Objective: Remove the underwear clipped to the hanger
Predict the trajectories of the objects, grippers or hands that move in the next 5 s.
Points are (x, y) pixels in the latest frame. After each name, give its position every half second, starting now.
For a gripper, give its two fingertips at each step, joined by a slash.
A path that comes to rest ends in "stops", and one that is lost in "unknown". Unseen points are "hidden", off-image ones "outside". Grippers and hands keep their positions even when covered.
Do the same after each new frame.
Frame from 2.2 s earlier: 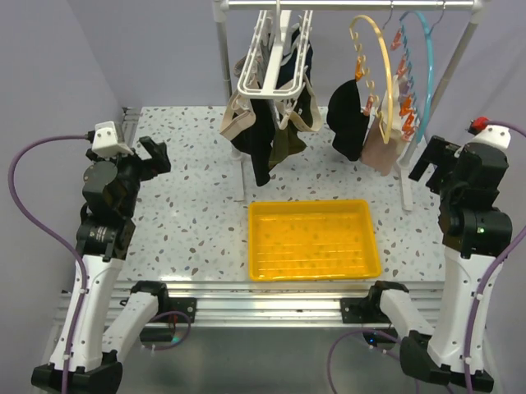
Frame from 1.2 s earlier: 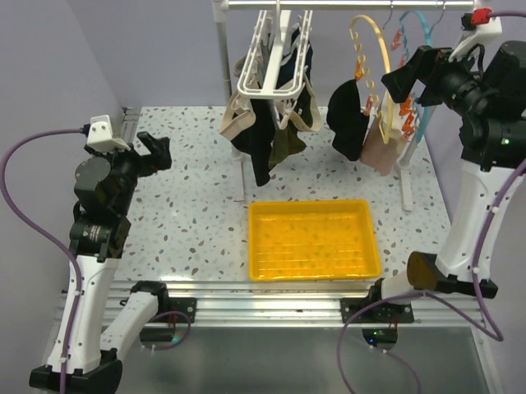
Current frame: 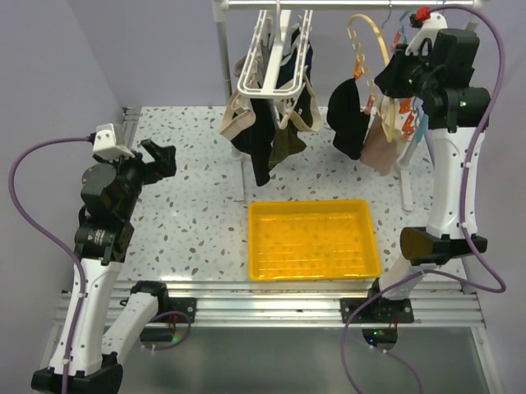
yellow clip hanger: (375, 71) (378, 71) (381, 72) (378, 111) (376, 154) (347, 171) (318, 187) (300, 177) (290, 147) (252, 137) (230, 134)
black underwear: (348, 120) (350, 118) (350, 117) (348, 149) (354, 183) (330, 206) (306, 230) (290, 223) (281, 199) (242, 210) (227, 203)
robot's left gripper: (142, 153)/(172, 147) (142, 155)/(173, 148) (148, 153)/(178, 150) (156, 148)/(186, 150) (160, 141)/(189, 147) (151, 140)/(181, 148) (149, 139)/(180, 149) (160, 143)/(188, 162) (167, 141)/(192, 162) (168, 144)/(191, 163) (162, 158)/(186, 160)
robot's right gripper: (379, 79)/(382, 79) (393, 64)/(396, 64) (384, 80)/(387, 80) (386, 118)/(390, 117) (387, 175)/(391, 173) (377, 204)/(380, 201) (363, 233)/(366, 229) (353, 202)/(355, 198) (345, 169)/(345, 165) (295, 150)/(295, 147) (248, 140)/(249, 137)

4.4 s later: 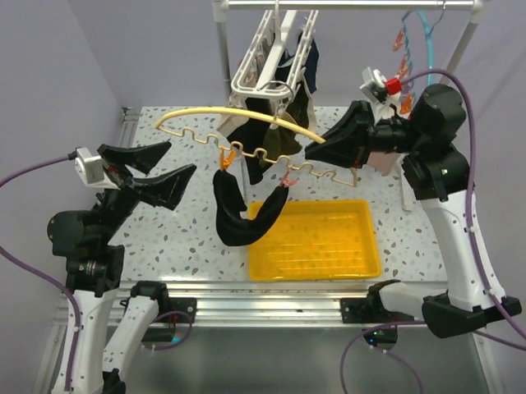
yellow clip hanger: (256, 137) (234, 134) (212, 132) (206, 132) (201, 134) (195, 135) (195, 137) (196, 139) stops
black underwear: (245, 211) (229, 204) (213, 198) (210, 193) (207, 192) (204, 191) (207, 199) (212, 207) (218, 215) stops
robot's left gripper: (169, 142)/(193, 162) (160, 157)/(184, 160) (167, 163)/(192, 165) (169, 156)/(192, 160) (162, 157)/(186, 158) (167, 147)/(186, 149) (171, 147)/(182, 148) (157, 160)/(188, 165) (189, 175)/(214, 193) (210, 169)/(229, 190) (214, 165)/(230, 183)
robot's right gripper: (306, 152)/(306, 149) (255, 138)/(256, 136) (236, 138)/(237, 136) (222, 143)/(223, 141) (214, 141)/(215, 140) (213, 140)/(214, 139) (213, 144)/(215, 142) stops

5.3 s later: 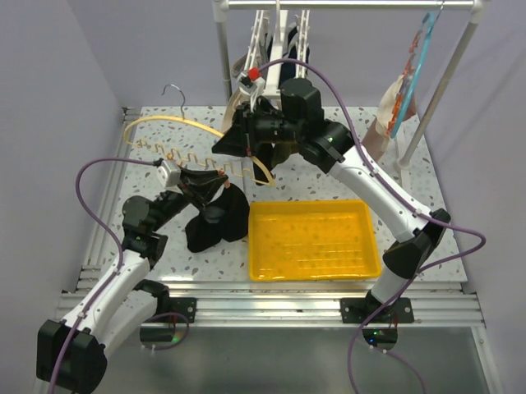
yellow clip hanger: (196, 144) (196, 142) (209, 139) (260, 117) (302, 123) (344, 128) (372, 126) (354, 89) (346, 67) stops
robot's left gripper: (224, 172)/(226, 175) (210, 166)/(228, 186) (191, 179)/(214, 205) (177, 182)/(204, 205) (173, 178)/(202, 197) (176, 173)/(205, 191) (173, 173)/(203, 189) (166, 175)/(197, 191) (163, 179)/(194, 193) (165, 180)/(196, 194) (176, 183)/(203, 186)
robot's right gripper: (213, 148)/(214, 147) (214, 149)/(215, 147) (238, 146)/(239, 143) (299, 137)/(299, 133) (356, 139)/(358, 135) (405, 142)/(410, 140) (376, 139)/(379, 138) (356, 92)/(359, 92) (351, 63)/(354, 64) (342, 71)/(345, 72) (345, 69)/(366, 70)

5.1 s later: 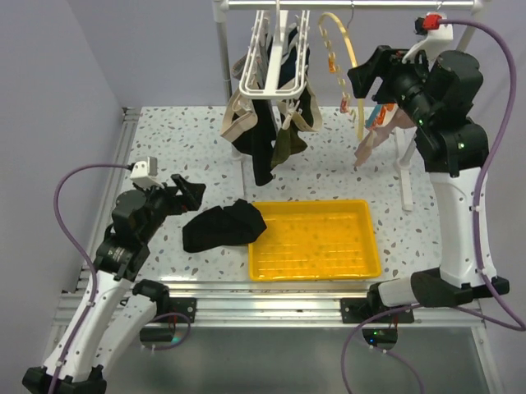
black underwear: (224, 226) (224, 226) (224, 226) (224, 221) (231, 207) (234, 206) (254, 225) (282, 234) (290, 243) stops
robot's left gripper: (178, 188)/(204, 185) (199, 219)/(216, 203) (208, 237)/(220, 218) (215, 219)/(215, 218) (216, 192)/(216, 192) (226, 196)/(226, 196) (242, 212)/(242, 212) (280, 223)/(280, 223) (277, 218)/(291, 239) (240, 194)/(263, 216) (215, 192)/(242, 208)
robot's right gripper: (351, 70)/(381, 69) (365, 105)/(405, 94) (369, 128)/(408, 117) (363, 148)/(400, 136) (362, 157)/(398, 145) (366, 155)/(403, 145) (371, 149)/(408, 144) (383, 136)/(421, 137) (394, 120)/(432, 128) (395, 81)/(426, 96) (390, 65)/(416, 76)

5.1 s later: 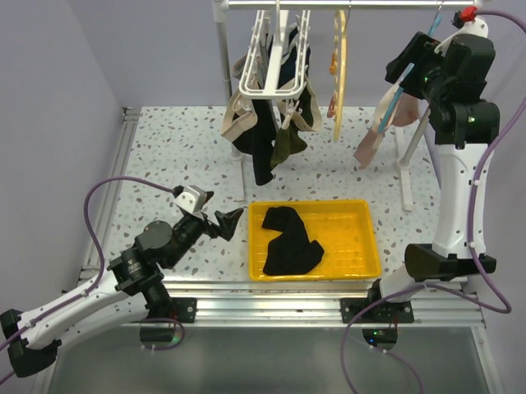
blue clip hanger: (410, 73) (411, 73) (415, 73) (421, 71) (421, 67) (415, 82) (405, 121) (396, 166) (368, 185) (335, 184) (292, 172)
pink underwear with cream waistband: (388, 120) (388, 120) (387, 123) (388, 125) (387, 119) (387, 137) (387, 170) (386, 204) (372, 223) (343, 230) (309, 217)
robot's left gripper: (214, 192)/(242, 208) (215, 194)/(243, 210) (215, 195)/(242, 211) (214, 196)/(241, 212) (214, 196)/(240, 212) (214, 196)/(241, 212) (208, 186)/(237, 200) (211, 166)/(242, 179) (215, 172)/(245, 183) (191, 180)/(218, 184) (191, 179)/(215, 187)
robot's right gripper: (391, 65)/(417, 76) (398, 67)/(420, 74) (413, 72)/(422, 75) (424, 69)/(428, 70) (424, 60)/(428, 61) (421, 75)/(425, 75) (412, 117)/(417, 117) (400, 169)/(403, 167) (377, 197)/(380, 193) (362, 188)/(364, 184) (343, 195)/(344, 191)

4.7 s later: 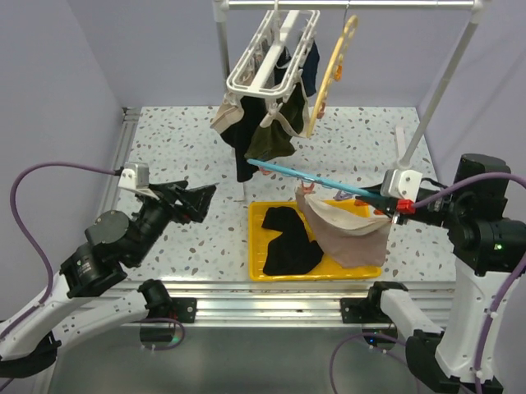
blue clip hanger: (330, 185) (276, 166) (223, 146) (201, 134) (204, 129) (200, 130) (198, 132) (195, 132) (193, 129) (193, 130) (186, 141)
pink underwear with cream waistband: (344, 231) (293, 211) (243, 191) (226, 181) (232, 180) (228, 184) (224, 188) (221, 192) (231, 201) (240, 211) (240, 215)
robot's left gripper: (188, 180)/(214, 184) (192, 175)/(215, 186) (176, 173)/(201, 178) (158, 159)/(191, 152) (160, 154)/(188, 151) (169, 152)/(191, 150) (165, 150)/(188, 150) (168, 138)/(188, 138) (167, 138)/(178, 137) (147, 154)/(180, 154) (210, 182)/(227, 206)
robot's right gripper: (358, 193)/(359, 188) (318, 190)/(319, 186) (237, 139)/(238, 136) (212, 128)/(213, 125) (211, 122)/(213, 120) (208, 123)/(210, 121) (203, 121)/(205, 120) (202, 125)/(204, 124) (201, 123)/(204, 122) (202, 123)/(204, 121) (190, 136)/(192, 135)

